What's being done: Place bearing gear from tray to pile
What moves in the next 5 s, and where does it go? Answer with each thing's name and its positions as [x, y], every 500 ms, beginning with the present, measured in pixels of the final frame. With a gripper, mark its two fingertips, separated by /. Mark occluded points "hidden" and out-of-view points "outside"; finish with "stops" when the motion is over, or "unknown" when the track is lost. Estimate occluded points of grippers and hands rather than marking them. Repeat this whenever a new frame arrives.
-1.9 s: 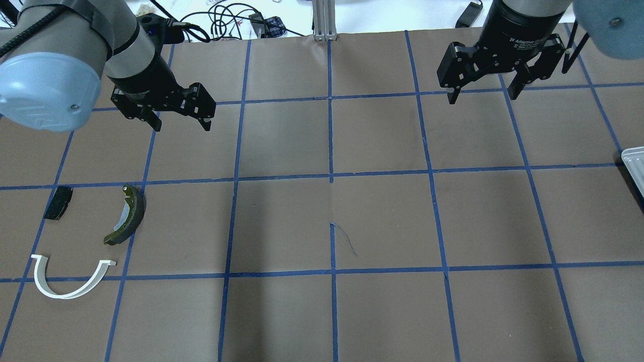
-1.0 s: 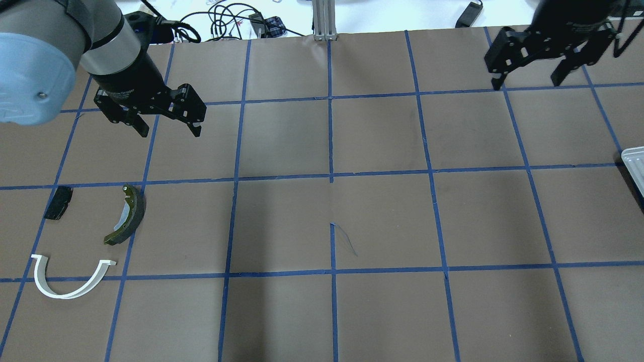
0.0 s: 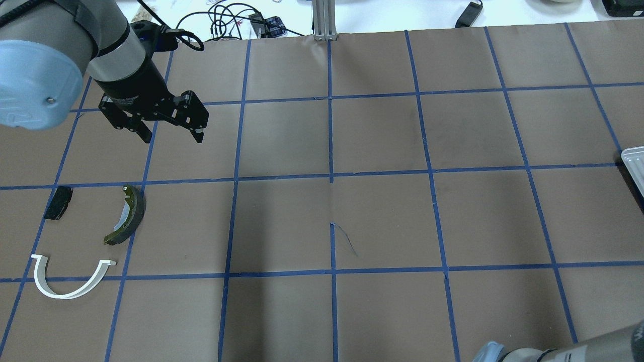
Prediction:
small black bearing gear: hidden hidden hidden hidden hidden hidden hidden hidden [546, 107] [426, 131] [338, 169]
robot's right gripper: outside outside outside outside outside outside outside outside [552, 103]/[558, 94] [421, 131]/[430, 126] [335, 168]/[345, 166]

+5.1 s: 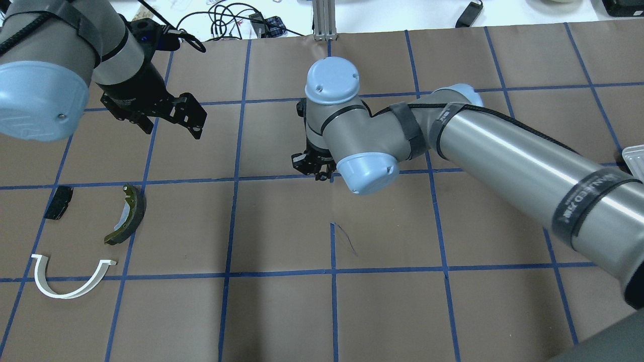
small black bearing gear: [321, 177] [302, 200] stops
robot's left gripper: [154, 131]/[198, 135] [153, 131]/[198, 135] [155, 128]/[199, 134] [179, 142]/[222, 144] [211, 156]/[253, 151] [235, 165]/[275, 161] [259, 183]/[296, 177] [273, 200]/[307, 191] [284, 206]/[312, 196] [288, 207]/[312, 198] [294, 207]/[305, 202]
robot's right gripper: [324, 176]/[334, 174] [309, 191]/[319, 190] [358, 151]/[395, 143] [485, 122]/[520, 104] [603, 131]/[629, 106] outside outside outside outside outside outside

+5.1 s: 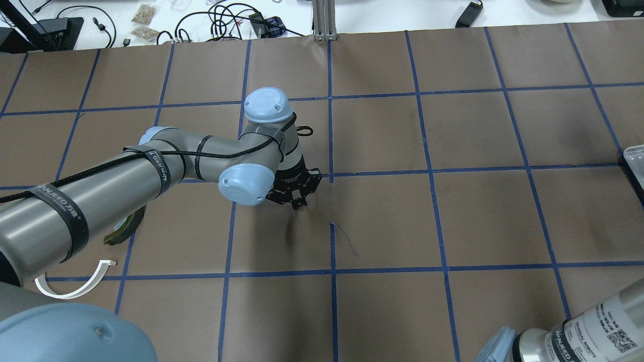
small black bearing gear: [300, 202] [278, 185] [220, 154] [156, 144] [103, 163] [87, 185] [97, 201] [104, 210] [104, 213] stops
small black bearing gear: hidden [621, 136] [548, 123] [458, 145] [362, 177] [319, 203] stops
robot's left gripper: [295, 206]/[303, 203] [278, 191]/[287, 189] [216, 157]/[226, 155] [151, 148]/[160, 147] [95, 164]/[104, 163] [81, 189]/[89, 189] [96, 205]/[104, 205] [100, 212]/[108, 212] [98, 216]/[106, 217] [89, 212]/[106, 212] [83, 160]/[118, 162]
robot's right gripper: outside [642, 134]/outside [553, 120]/[564, 118] [456, 145]/[466, 143] [353, 179]/[362, 178] [319, 209]/[328, 207] [341, 171]/[368, 160] [424, 130]/[465, 114] [463, 106]/[517, 94] [449, 102]/[507, 101] [455, 106]/[513, 102]

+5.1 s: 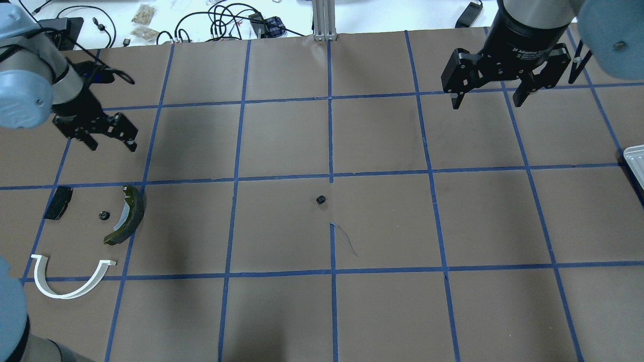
small black bearing gear: [321, 199] [321, 199] [321, 199] [321, 199] [321, 199] [321, 199] [321, 199] [321, 199] [321, 199] [299, 171] [220, 133]
robot's left gripper: [99, 149]/[135, 150] [201, 141]/[237, 141] [268, 161]/[302, 168] [295, 183]/[325, 193] [302, 191]/[328, 202] [305, 195]/[328, 205] [308, 196]/[326, 204] [309, 197]/[326, 204] [316, 199]/[323, 202] [306, 177]/[311, 179] [220, 130]/[225, 131]

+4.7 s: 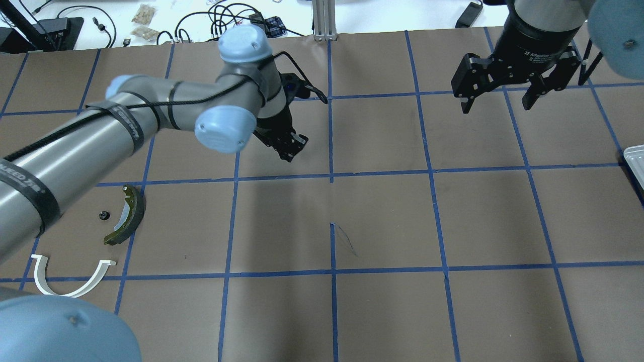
small black bearing gear: [288, 157] [180, 130] [84, 158] [82, 190] [92, 206] [87, 214] [91, 217] stops
robot's left gripper: [284, 157]/[289, 159] [173, 126]/[178, 127] [84, 160]/[88, 160] [81, 193]/[85, 194] [91, 209]/[96, 209] [86, 217]/[91, 217] [90, 220]/[95, 220] [89, 219]/[96, 219] [83, 214]/[95, 214] [79, 183]/[99, 184] [86, 125]/[125, 128]
robot's right gripper: [467, 109]/[525, 105] [467, 108]/[524, 101] [466, 103]/[524, 95] [461, 98]/[519, 91] [458, 97]/[515, 91] [472, 99]/[532, 91] [472, 98]/[533, 92] [463, 98]/[522, 94] [465, 99]/[524, 94] [466, 97]/[526, 89] [467, 96]/[526, 88]

